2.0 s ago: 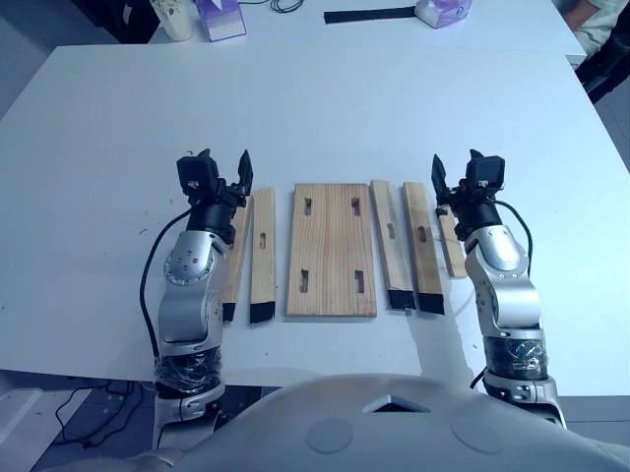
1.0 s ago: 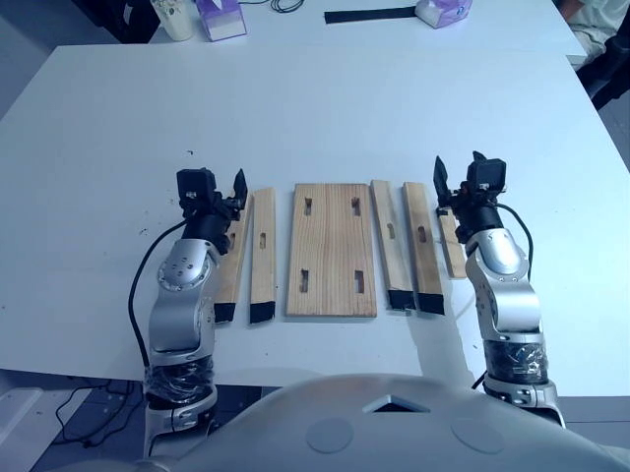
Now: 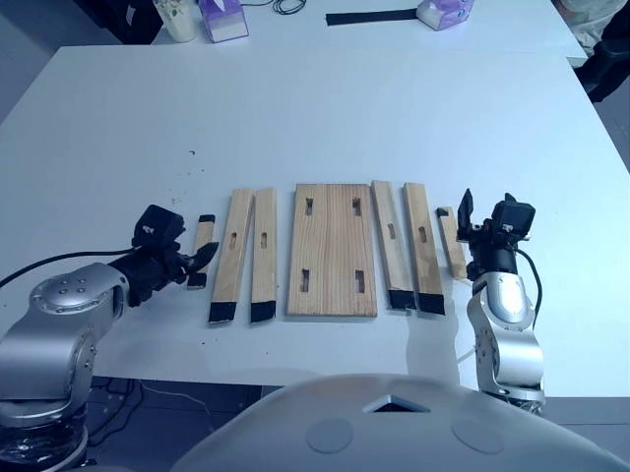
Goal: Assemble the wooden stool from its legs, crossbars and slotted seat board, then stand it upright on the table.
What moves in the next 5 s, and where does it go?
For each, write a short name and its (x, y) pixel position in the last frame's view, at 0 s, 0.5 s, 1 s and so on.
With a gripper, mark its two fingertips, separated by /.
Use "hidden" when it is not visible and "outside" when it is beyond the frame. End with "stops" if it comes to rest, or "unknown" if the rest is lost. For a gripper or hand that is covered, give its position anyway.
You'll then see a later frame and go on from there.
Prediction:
short wooden crossbar with two black ends: (201, 252) (201, 252) (200, 252) (190, 245) (213, 155) (308, 68) (382, 126) (403, 150) (421, 175) (440, 200) (447, 220)
left gripper: (183, 228)/(219, 242) (180, 246)/(212, 256) (182, 252)/(209, 260) (177, 246)/(197, 252) (196, 162)/(218, 172) (284, 88)/(304, 109) (349, 146)/(363, 172) (354, 158)/(368, 185) (336, 160)/(351, 186) (317, 162)/(335, 186) (311, 165)/(330, 188)
right gripper: (469, 188)/(506, 193) (466, 186)/(504, 190) (464, 189)/(502, 194) (467, 192)/(504, 197) (462, 147)/(500, 139) (430, 104)/(454, 64) (397, 143)/(395, 85) (390, 169)/(382, 120) (407, 191)/(402, 153) (424, 213)/(422, 186) (432, 230)/(431, 211)

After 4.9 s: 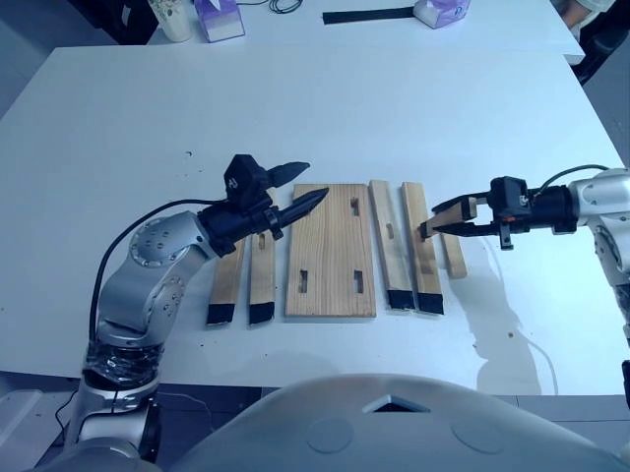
short wooden crossbar with two black ends: (448, 217) (445, 229) (425, 218) (420, 218) (424, 223) (424, 214) stops
wooden leg with black taped end: (422, 248) (425, 253) (414, 249) (412, 248) (414, 254) (414, 245) (413, 241) stops
left gripper: (310, 164)/(329, 188) (314, 167)/(333, 191) (319, 170)/(338, 194) (319, 171)/(338, 195) (317, 169)/(335, 193) (315, 166)/(333, 190) (314, 162)/(332, 185) (314, 160)/(334, 184) (315, 161)/(333, 185) (298, 163)/(318, 184) (296, 165)/(315, 186)
right gripper: (432, 228)/(432, 208) (429, 240)/(428, 220) (408, 230)/(407, 212) (403, 229)/(402, 211) (408, 246)/(409, 225) (414, 215)/(418, 180) (399, 181)/(406, 146) (373, 131)/(384, 94) (380, 143)/(393, 112) (399, 288)/(403, 262) (413, 285)/(419, 259)

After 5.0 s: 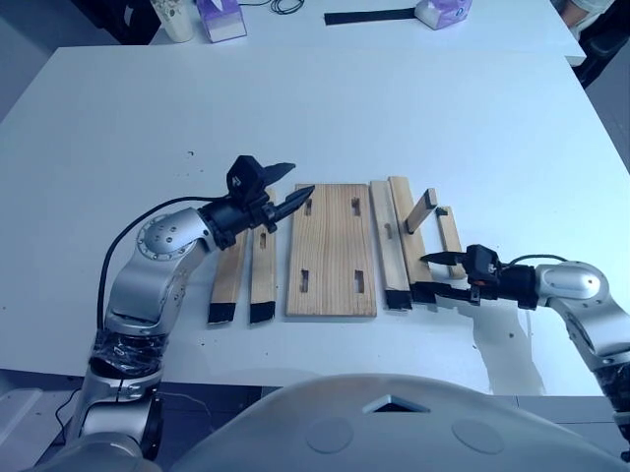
short wooden crossbar with two black ends: (420, 210) (419, 210) (419, 210) (419, 210) (418, 210) (417, 210) (428, 206) (433, 205) (447, 151) (473, 60) (482, 14)
wooden leg with black taped end: (411, 240) (411, 240) (411, 240) (411, 240) (411, 239) (411, 238) (421, 234) (426, 233) (417, 184) (404, 103) (385, 63)
left gripper: (296, 165)/(315, 186) (291, 175)/(312, 195) (289, 176)/(310, 195) (287, 178)/(308, 197) (288, 181)/(310, 198) (289, 183)/(310, 201) (289, 182)/(311, 201) (291, 180)/(313, 198) (297, 154)/(320, 175) (306, 113)/(332, 139) (319, 90)/(345, 120)
right gripper: (413, 285)/(419, 259) (397, 270)/(407, 245) (411, 259)/(430, 240) (415, 257)/(441, 242) (406, 264)/(432, 250) (405, 262)/(431, 249) (419, 259)/(446, 249) (422, 255)/(448, 246) (415, 217)/(443, 204) (411, 158)/(441, 137) (405, 132)/(433, 104)

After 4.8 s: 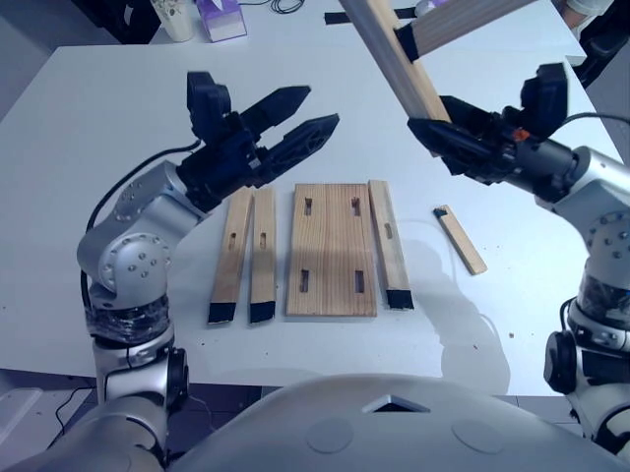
short wooden crossbar with two black ends: (488, 5) (473, 27) (457, 49) (432, 69) (393, 86) (349, 193) (332, 260) (333, 255) (331, 247) stops
slotted wooden seat board: (332, 249) (332, 249) (332, 249) (332, 249) (332, 249) (332, 249) (335, 247) (333, 241) (326, 233) (328, 228) (328, 228)
wooden leg with black taped end: (396, 54) (368, 77) (341, 100) (312, 113) (280, 112) (257, 197) (253, 253) (257, 248) stops
left gripper: (311, 88)/(340, 117) (331, 93)/(354, 123) (350, 98)/(368, 130) (351, 103)/(364, 136) (322, 108)/(334, 143) (296, 192)/(301, 226) (288, 246)/(288, 280) (290, 241)/(290, 274) (290, 234)/(291, 265) (277, 234)/(282, 268) (241, 237)/(261, 263)
right gripper: (408, 122)/(439, 96) (400, 147)/(425, 116) (392, 173)/(410, 136) (400, 193)/(412, 155) (430, 205)/(439, 173) (447, 229)/(455, 199) (446, 244)/(455, 214) (440, 247)/(448, 216) (435, 250)/(442, 218) (432, 253)/(439, 221) (442, 264)/(453, 233)

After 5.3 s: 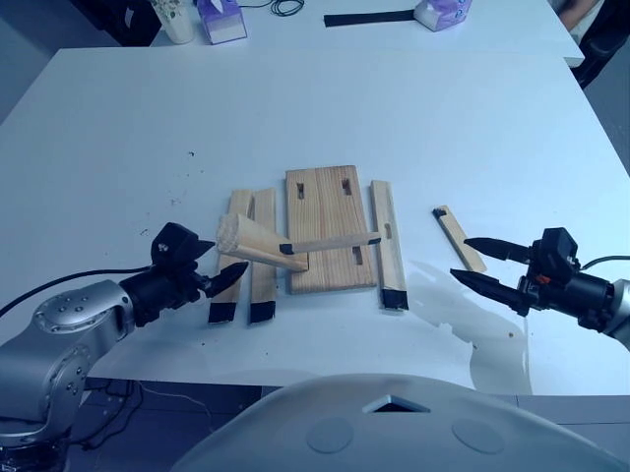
wooden leg with black taped end: (231, 256) (229, 255) (222, 251) (196, 178) (220, 64) (344, 41) (411, 63) (424, 88) (425, 94) (429, 118) (437, 167)
left gripper: (216, 243)/(249, 262) (205, 275)/(241, 283) (202, 260)/(232, 266) (178, 203)/(208, 205) (191, 106)/(222, 118) (287, 72)/(315, 116) (327, 97)/(349, 149) (331, 127)/(349, 175) (335, 134)/(350, 180) (313, 144)/(328, 187) (255, 160)/(270, 198)
right gripper: (450, 270)/(463, 241) (444, 270)/(458, 242) (440, 268)/(453, 239) (449, 243)/(464, 214) (448, 197)/(461, 161) (417, 156)/(416, 101) (405, 128)/(392, 63) (398, 126)/(383, 64) (387, 134)/(377, 83) (388, 154)/(383, 113) (407, 193)/(407, 159)

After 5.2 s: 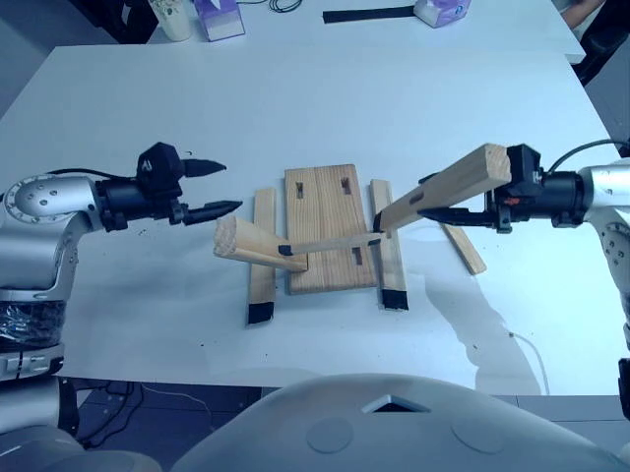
short wooden crossbar with two black ends: (330, 244) (325, 244) (318, 245) (312, 246) (309, 247) (311, 249) (315, 255) (317, 261) (320, 268) (319, 272) (316, 272)
wooden leg with black taped end: (441, 190) (430, 212) (424, 221) (419, 223) (413, 225) (411, 235) (413, 241) (406, 245) (400, 248) (393, 250) (386, 250)
slotted wooden seat board: (328, 228) (325, 228) (321, 229) (318, 230) (317, 230) (319, 232) (321, 236) (318, 242) (315, 247) (312, 251) (309, 254)
wooden leg with black taped end: (260, 245) (255, 244) (246, 243) (239, 241) (235, 240) (238, 242) (241, 251) (243, 265) (245, 279) (245, 287) (242, 288)
left gripper: (227, 167)/(243, 203) (237, 194)/(248, 233) (242, 200)/(251, 240) (244, 202)/(251, 242) (244, 201)/(250, 241) (246, 203)/(251, 243) (251, 213)/(255, 252) (257, 227)/(261, 266) (263, 241)/(266, 280) (269, 242)/(273, 281) (272, 232)/(279, 270)
right gripper: (416, 211)/(418, 181) (404, 234)/(406, 203) (398, 241)/(400, 210) (393, 243)/(395, 211) (387, 245)/(389, 214) (386, 255)/(387, 223) (389, 262)/(386, 230) (384, 266)/(379, 235) (379, 271)/(372, 239) (373, 274)/(364, 243) (367, 274)/(357, 244)

